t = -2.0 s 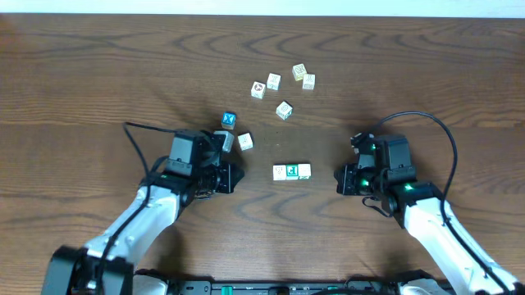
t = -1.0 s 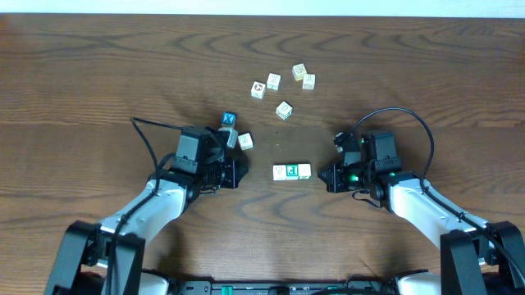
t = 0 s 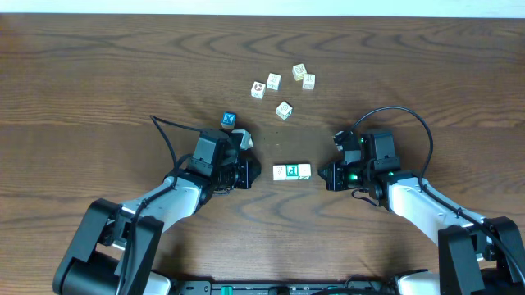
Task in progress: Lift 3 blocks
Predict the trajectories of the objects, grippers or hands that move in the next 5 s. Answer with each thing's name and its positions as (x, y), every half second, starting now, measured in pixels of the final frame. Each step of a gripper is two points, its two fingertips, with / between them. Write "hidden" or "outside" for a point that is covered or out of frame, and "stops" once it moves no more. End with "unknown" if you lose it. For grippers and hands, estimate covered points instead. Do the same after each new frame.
robot's left gripper: (261, 169)/(262, 169) (262, 164)/(263, 164) (268, 168)/(269, 168) (267, 170)/(268, 170) (271, 170)/(272, 170) stops
robot's right gripper: (320, 172)/(320, 172) (319, 170)/(319, 170) (315, 174)/(315, 174) (312, 172)/(312, 172) (312, 171)/(312, 171) (311, 171)/(311, 171) (311, 171)/(311, 171) (309, 172)/(309, 172) stops

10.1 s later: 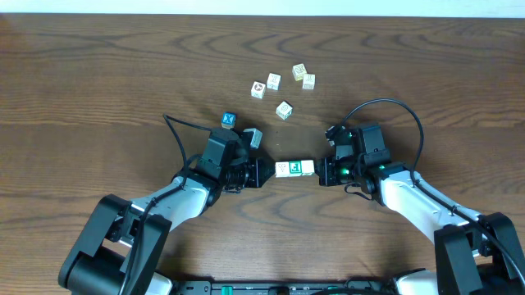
white block with reddish picture: (282, 170) (284, 167) (284, 166) (284, 165) (284, 164) (284, 162) (283, 160) stops
block with green letter J: (295, 169) (297, 167) (297, 165) (297, 165) (297, 163) (297, 160) stops
white block with green side marking: (308, 167) (309, 166) (310, 165) (310, 164) (310, 162) (310, 159) stops
robot's left gripper: (277, 170)/(278, 170) (278, 167)/(279, 167) (279, 165)/(280, 165) (279, 165)/(280, 165) (280, 162)/(281, 162) (280, 162)/(280, 162) (279, 159)/(280, 159) stops
robot's right gripper: (312, 168)/(312, 168) (313, 168)/(313, 168) (314, 164)/(314, 164) (314, 165)/(314, 165) (315, 162)/(315, 162) (315, 160)/(315, 160) stops

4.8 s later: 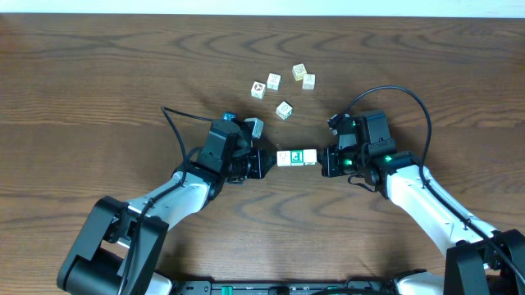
block with green letter J: (297, 157) (299, 156) (298, 154) (298, 153) (301, 152) (299, 152) (299, 152) (299, 150) stops
white block with green side marking: (310, 157) (312, 157) (311, 153) (311, 152) (314, 153) (313, 151) (313, 151) (312, 148) stops
robot's right gripper: (316, 158)/(316, 158) (317, 158)/(317, 158) (317, 154)/(317, 154) (317, 154)/(317, 154) (318, 154)/(318, 154) (317, 151)/(317, 151) (317, 151)/(317, 151) (317, 149)/(317, 149) stops

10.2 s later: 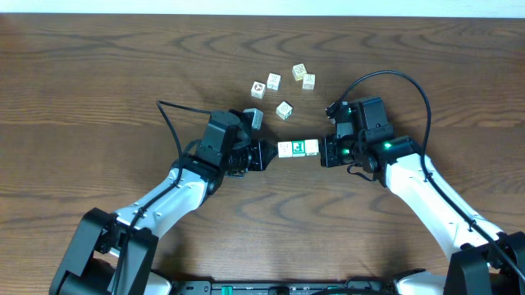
white block with reddish picture: (285, 149) (287, 151) (287, 151) (285, 153) (284, 154) (283, 156) (283, 158) stops
block with green letter J: (298, 148) (300, 149) (301, 150) (298, 152) (296, 153) (296, 155) (295, 157) stops
white block with green side marking: (312, 147) (313, 148) (313, 148) (311, 149) (309, 151) (309, 154) (308, 155) stops
robot's left gripper: (280, 149)/(281, 149) (283, 151)/(284, 151) (283, 152)/(284, 152) (281, 154)/(282, 154) (280, 156)/(281, 156) (279, 156)/(280, 156) (279, 162)/(280, 162) stops
robot's right gripper: (317, 148)/(317, 148) (319, 149)/(319, 149) (319, 149)/(319, 149) (318, 149)/(318, 149) (315, 152)/(315, 152) (315, 155)/(315, 155) (313, 155)/(313, 155) stops

